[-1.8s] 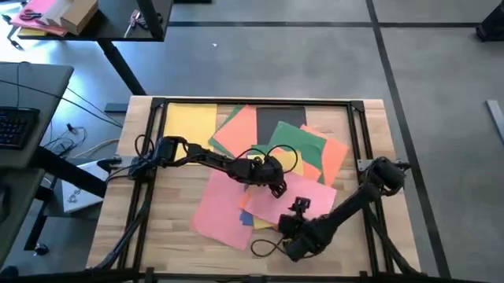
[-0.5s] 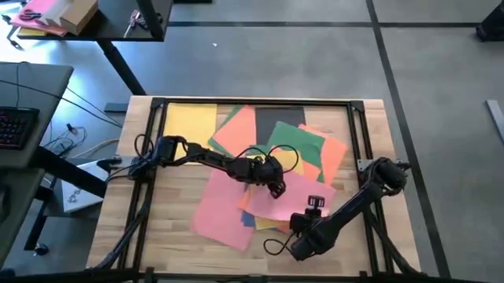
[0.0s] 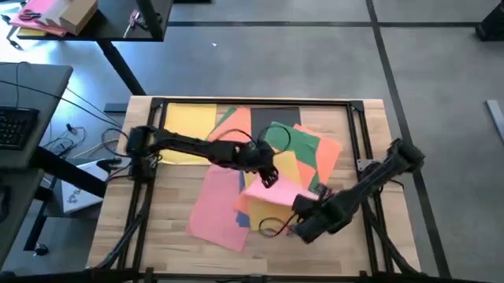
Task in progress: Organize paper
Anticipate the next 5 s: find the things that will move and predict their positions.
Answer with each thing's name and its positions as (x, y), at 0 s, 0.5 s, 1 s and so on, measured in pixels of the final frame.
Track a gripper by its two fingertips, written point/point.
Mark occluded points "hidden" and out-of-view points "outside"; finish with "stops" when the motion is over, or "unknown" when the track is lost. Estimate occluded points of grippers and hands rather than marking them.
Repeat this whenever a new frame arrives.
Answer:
pink paper sheet: (285, 193) (299, 174) (313, 156) (325, 150) (329, 161) (329, 163) (329, 163) (330, 163) (330, 160) (332, 151) (332, 144)
yellow paper sheet: (273, 189) (274, 190) (276, 191) (277, 182) (275, 160) (275, 157) (276, 158) stops
left gripper: (254, 172)/(257, 172) (254, 183)/(258, 183) (255, 194)/(259, 194) (256, 194)/(260, 194) (257, 170)/(261, 170) (255, 168)/(259, 168) (255, 174)/(259, 174) (257, 180)/(260, 180) stops
right gripper: (314, 203)/(317, 204) (326, 178)/(329, 179) (338, 152)/(340, 154) (346, 131)/(348, 133) (339, 142)/(343, 149) (328, 161)/(339, 167) (320, 177)/(335, 181) (313, 192)/(329, 195) (317, 191)/(328, 193) (323, 184)/(327, 185) (323, 177)/(327, 178)

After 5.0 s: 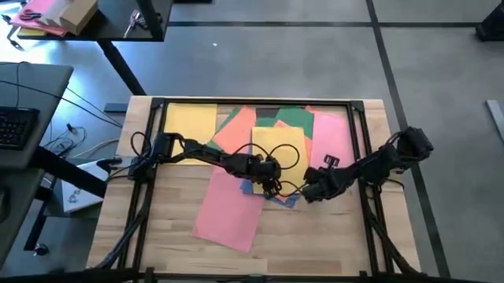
pink paper sheet: (332, 144) (332, 143) (333, 143) (333, 141) (333, 141) (328, 145) (321, 177) (314, 208) (313, 218) (319, 222) (325, 230)
yellow paper sheet: (280, 160) (280, 158) (280, 156) (280, 156) (280, 156) (280, 156) (279, 153) stops
right gripper: (323, 177)/(327, 178) (322, 176)/(326, 177) (322, 175)/(326, 175) (318, 174)/(322, 175) (318, 174)/(322, 175) (318, 175)/(322, 175) (318, 207)/(322, 207) (317, 239)/(321, 239) (320, 249)/(324, 250) (324, 251)/(328, 251) (324, 256)/(328, 256)

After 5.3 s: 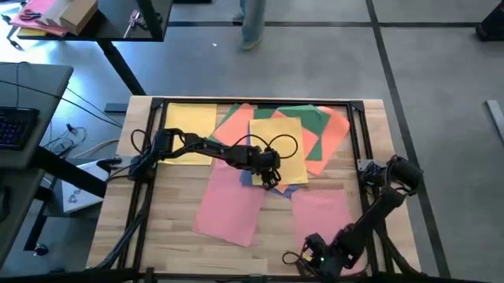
pink paper sheet: (326, 230) (331, 227) (335, 226) stops
left gripper: (257, 173)/(261, 173) (257, 173)/(261, 173) (257, 173)/(261, 173) (257, 169)/(261, 169) (257, 164)/(261, 164) (236, 160)/(240, 160) (209, 178)/(212, 176) (214, 197)/(217, 195) stops
right gripper: (325, 256)/(329, 256) (326, 252)/(330, 252) (328, 251)/(332, 251) (324, 244)/(331, 243) (319, 236)/(328, 233) (303, 221)/(315, 220) (278, 221)/(291, 216) (263, 218)/(274, 211) (254, 224)/(263, 213) (252, 221)/(261, 211) (244, 219)/(254, 210)

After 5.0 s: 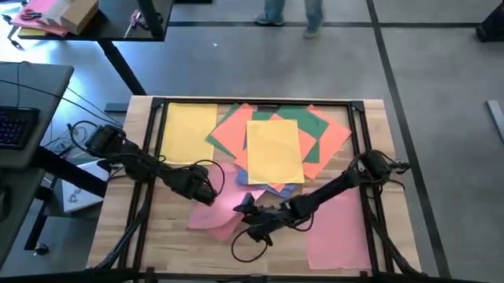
pink paper sheet: (225, 197) (225, 204) (226, 207) (227, 208) (227, 208) (227, 208) (228, 208) (227, 205) (225, 204) stops
right gripper: (244, 219)/(254, 210) (247, 222)/(257, 213) (247, 226)/(256, 216) (245, 227)/(255, 217) (242, 228)/(252, 218) (241, 228)/(251, 218) (241, 229)/(251, 218) (238, 224)/(248, 215) (237, 222)/(245, 214) (236, 221)/(243, 214) (234, 220)/(241, 214)

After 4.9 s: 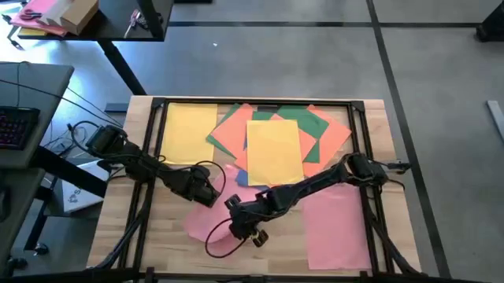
pink paper sheet: (224, 202) (222, 201) (223, 205) (225, 208) (227, 208) (227, 208) (228, 208) (230, 212) (231, 218) (232, 219) (232, 211)
pink paper sheet: (226, 209) (226, 210) (226, 210) (226, 210) (227, 210) (227, 210) (228, 210) (230, 213) (232, 218) (233, 219) (233, 213)
left gripper: (216, 197)/(219, 195) (212, 191)/(216, 188) (207, 175)/(210, 167) (201, 168)/(205, 155) (198, 181)/(202, 169) (197, 200)/(200, 192) (195, 220)/(198, 216) (194, 225)/(198, 221) (194, 226)/(198, 222) (196, 232)/(199, 228) (202, 230)/(205, 226)
right gripper: (234, 221)/(240, 215) (234, 219)/(242, 211) (241, 210)/(254, 206) (247, 215)/(265, 214) (242, 227)/(260, 226) (231, 238)/(247, 234) (220, 249)/(235, 243) (221, 253)/(233, 247) (225, 256)/(234, 251) (228, 258)/(235, 254) (227, 243)/(232, 240)

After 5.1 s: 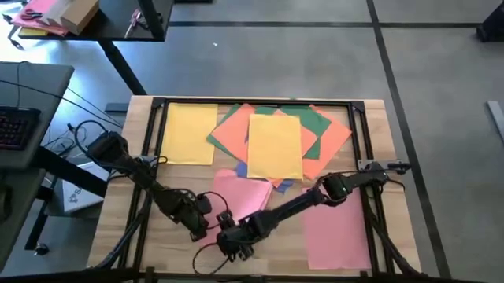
pink paper sheet: (232, 208) (232, 206) (233, 206) (234, 208) (234, 208) (233, 207) (233, 207) (233, 207) (233, 206) (233, 207) (237, 197)
left gripper: (204, 226)/(207, 222) (203, 226)/(207, 222) (203, 227)/(206, 223) (202, 232)/(206, 229) (202, 233)/(206, 230) (202, 234)/(206, 231) (202, 234)/(206, 231) (202, 235)/(206, 232) (202, 235)/(206, 232) (204, 234)/(207, 224) (202, 187)/(200, 176)
right gripper: (225, 236)/(230, 233) (225, 234)/(229, 231) (224, 233)/(229, 230) (225, 241)/(236, 234) (228, 248)/(244, 242) (231, 247)/(250, 244) (235, 253)/(254, 251) (235, 249)/(252, 248) (240, 248)/(247, 247) (242, 246)/(246, 246) (246, 218)/(249, 219)

